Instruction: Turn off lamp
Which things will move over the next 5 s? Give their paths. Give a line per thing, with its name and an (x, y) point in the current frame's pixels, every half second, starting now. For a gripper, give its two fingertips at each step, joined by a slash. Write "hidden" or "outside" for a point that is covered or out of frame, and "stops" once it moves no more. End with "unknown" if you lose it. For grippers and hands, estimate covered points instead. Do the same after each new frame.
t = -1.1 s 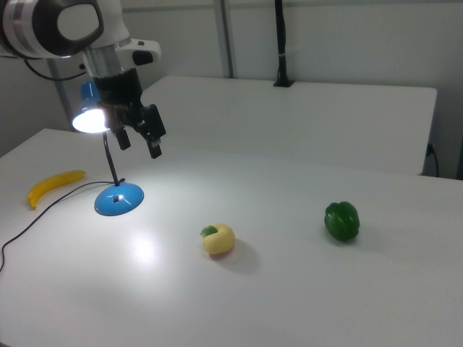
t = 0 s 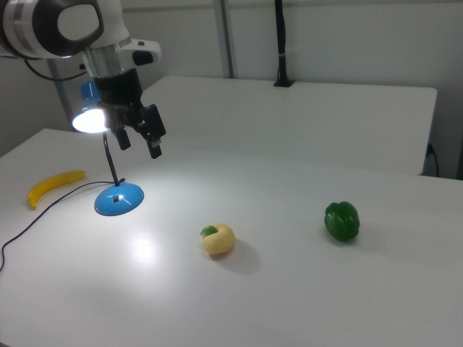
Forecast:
black two-finger gripper: (126, 147)/(156, 155) (126, 147)/(156, 155) (129, 150)/(155, 157) (133, 153)/(151, 158) (138, 157)/(147, 159) (140, 161)/(143, 162) (138, 168)/(141, 168) (132, 174)/(135, 175) (124, 179)/(126, 180) (116, 184)/(118, 185) (117, 190)/(119, 191)

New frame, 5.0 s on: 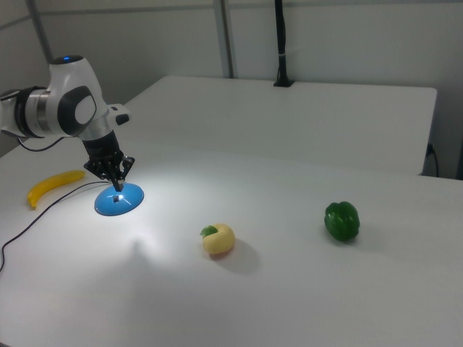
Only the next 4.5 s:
black two-finger gripper: (117, 190)/(119, 191) (116, 193)/(119, 194) (116, 197)/(118, 197) (115, 200)/(117, 201) (115, 201)/(117, 202) (124, 199)/(126, 199) (138, 195)/(141, 196) (151, 190)/(154, 191) (145, 167)/(152, 169) (143, 155)/(150, 158)

